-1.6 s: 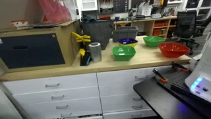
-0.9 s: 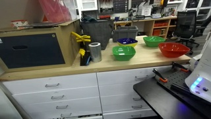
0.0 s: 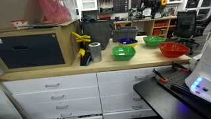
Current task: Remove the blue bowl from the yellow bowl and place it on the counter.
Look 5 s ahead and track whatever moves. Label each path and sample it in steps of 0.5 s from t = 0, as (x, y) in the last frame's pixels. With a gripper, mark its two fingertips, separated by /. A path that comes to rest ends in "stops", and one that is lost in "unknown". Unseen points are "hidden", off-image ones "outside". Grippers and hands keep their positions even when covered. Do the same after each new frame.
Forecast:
blue bowl: (127, 43) (127, 43) (127, 43) (127, 43) (127, 43) (127, 43) (130, 43) (132, 43) (130, 43) (128, 43) (127, 43)
yellow bowl: (127, 44) (127, 44) (127, 44) (127, 44) (127, 44) (127, 44) (130, 44) (132, 45) (130, 45) (129, 45) (127, 44)
gripper: (152, 19)/(141, 18) (143, 30)/(133, 30) (139, 33)/(130, 34) (137, 34)/(128, 35) (134, 38)/(126, 39) (130, 42)/(123, 44) (126, 44)/(123, 45) (124, 44)/(124, 44) (123, 43)/(122, 43) (120, 44)/(120, 44) (117, 45)/(116, 46)

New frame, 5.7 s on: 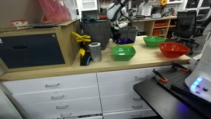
blue bowl: (125, 42) (123, 40) (122, 37) (122, 33) (127, 26) (136, 25) (145, 30) (149, 38) (147, 41) (144, 44) (141, 46)
gripper: (118, 43)/(117, 44) (118, 43)/(118, 43) (117, 40)/(117, 40) (119, 32)/(119, 33) (124, 24)/(124, 24) (133, 22)/(133, 22) (142, 28)/(142, 28) (145, 37)/(145, 37) (142, 42)/(142, 43) (140, 46)/(139, 46) (138, 46)/(138, 46)

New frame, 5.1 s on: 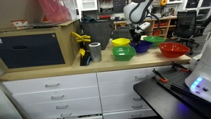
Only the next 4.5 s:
gripper: (138, 46)/(137, 46) (139, 41)/(135, 44) (142, 32)/(134, 36) (143, 29)/(134, 32) (143, 22)/(134, 26) (140, 15)/(130, 18) (136, 9)/(126, 11) (133, 2)/(123, 3) outside outside

